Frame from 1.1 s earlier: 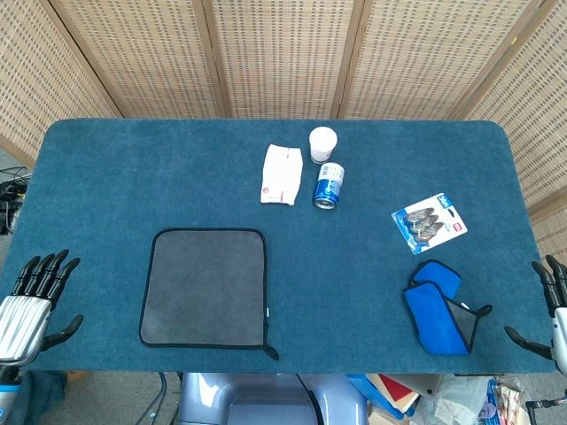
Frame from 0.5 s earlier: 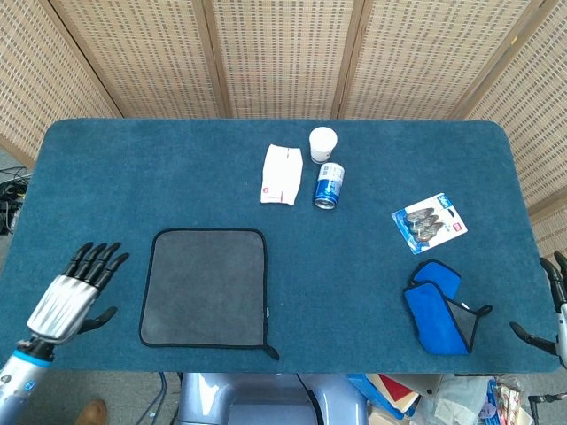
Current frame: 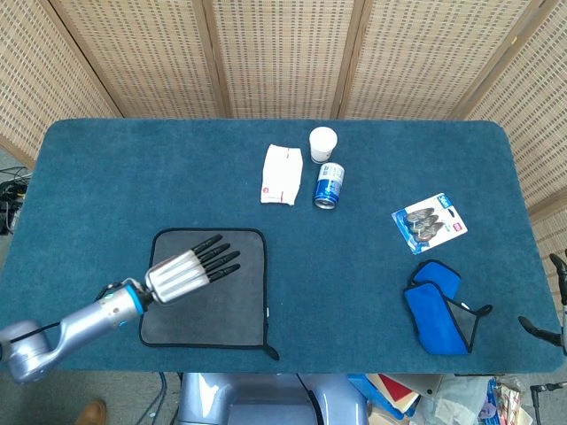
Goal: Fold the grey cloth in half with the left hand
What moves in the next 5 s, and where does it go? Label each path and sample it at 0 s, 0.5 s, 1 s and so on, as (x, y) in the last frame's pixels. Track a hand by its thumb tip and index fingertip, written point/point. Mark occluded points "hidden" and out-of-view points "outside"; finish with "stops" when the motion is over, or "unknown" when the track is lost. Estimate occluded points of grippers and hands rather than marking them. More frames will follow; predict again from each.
grey cloth with green underside: (206, 289) (206, 289) (206, 289) (206, 289) (205, 289) (204, 289) (202, 289) (192, 288) (184, 288) (179, 288) (177, 287)
left robot hand: (207, 283)/(239, 266) (259, 292)/(275, 286) (268, 296)/(283, 292) (268, 297)/(277, 296) (263, 295)/(272, 294) (262, 295)/(270, 294) (257, 294)/(262, 293) (221, 294)/(227, 293) (185, 295)/(191, 294) (165, 296)/(170, 295) (155, 296)/(160, 295)
right robot hand: (520, 318)/(551, 255) (529, 315)/(563, 254) (535, 317)/(565, 257) (538, 317)/(565, 257) (539, 317)/(565, 257) (538, 317)/(565, 257) (537, 318)/(565, 258) stops

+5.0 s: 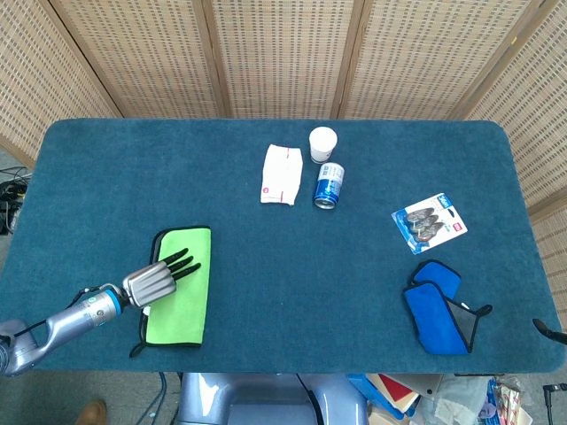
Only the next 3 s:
left robot hand: (155, 296)/(160, 295) (153, 296)/(159, 294) (154, 295)/(174, 283) (152, 293)/(179, 279) (153, 293)/(189, 268) (150, 308)/(186, 273) (142, 321)/(175, 283)

